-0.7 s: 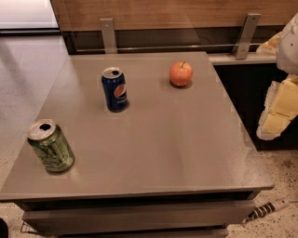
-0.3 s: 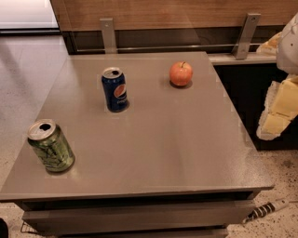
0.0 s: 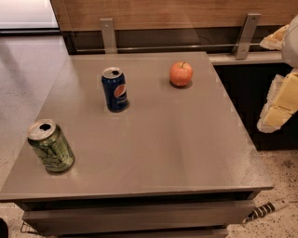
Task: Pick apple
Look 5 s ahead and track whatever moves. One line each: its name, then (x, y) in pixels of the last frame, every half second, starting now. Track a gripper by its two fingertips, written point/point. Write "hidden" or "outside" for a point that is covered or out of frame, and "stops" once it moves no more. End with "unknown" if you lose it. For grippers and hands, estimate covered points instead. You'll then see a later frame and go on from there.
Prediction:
robot gripper: (264, 129)/(262, 45) (250, 100)/(264, 20) (230, 84)/(251, 12) (225, 83)/(249, 18) (215, 78)/(237, 22) (197, 76)/(217, 32) (186, 78)/(206, 41) (178, 83)/(200, 51) (171, 85)/(192, 58) (165, 83)/(180, 64) (164, 80)/(174, 66)

